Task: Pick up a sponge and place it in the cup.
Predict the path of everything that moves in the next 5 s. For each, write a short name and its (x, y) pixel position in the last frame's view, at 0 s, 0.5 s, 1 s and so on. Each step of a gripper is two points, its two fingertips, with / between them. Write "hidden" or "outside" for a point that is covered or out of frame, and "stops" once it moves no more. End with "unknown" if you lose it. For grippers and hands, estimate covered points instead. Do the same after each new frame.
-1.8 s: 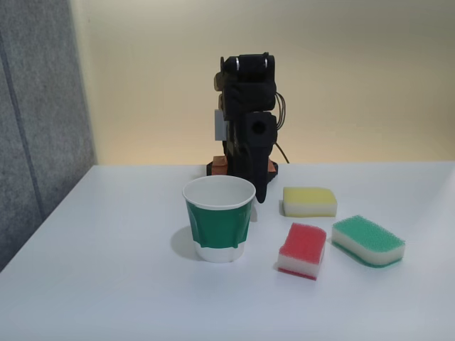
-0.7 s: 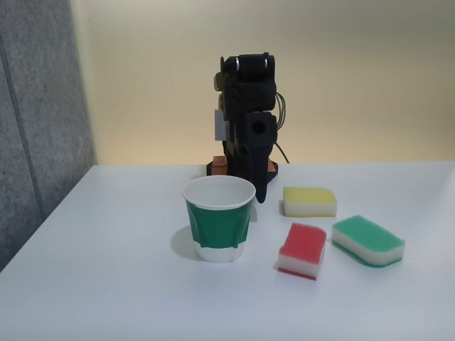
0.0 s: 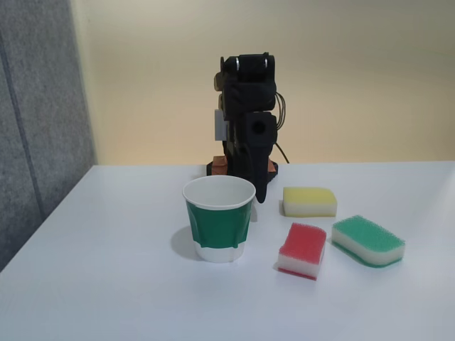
red and white sponge: (302, 251) (302, 251) (302, 251) (302, 251) (302, 251) (300, 248) (304, 241) (308, 232) (314, 209) (307, 167) (271, 141)
black robot gripper: (261, 202)/(259, 197) (256, 185)/(254, 181) (267, 185)/(263, 180) (291, 201)/(283, 190) (312, 226)/(294, 198) (313, 261)/(292, 218) (301, 263)/(289, 233) (295, 248)/(287, 229) (300, 223)/(292, 207) (294, 182)/(286, 169) (258, 155)/(255, 146)

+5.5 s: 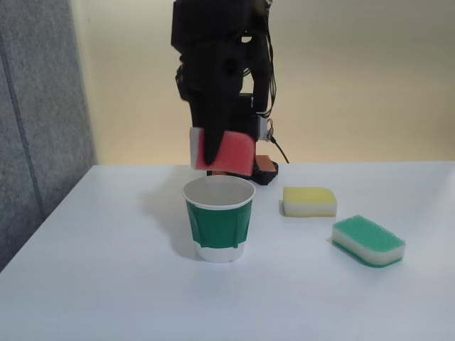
red and white sponge: (223, 151) (224, 186) (225, 215) stops
black robot gripper: (208, 164)/(212, 154) (205, 169)/(211, 165) (215, 169)/(218, 166) (250, 170)/(249, 167) (257, 189)/(255, 185) (255, 205)/(254, 199) stops

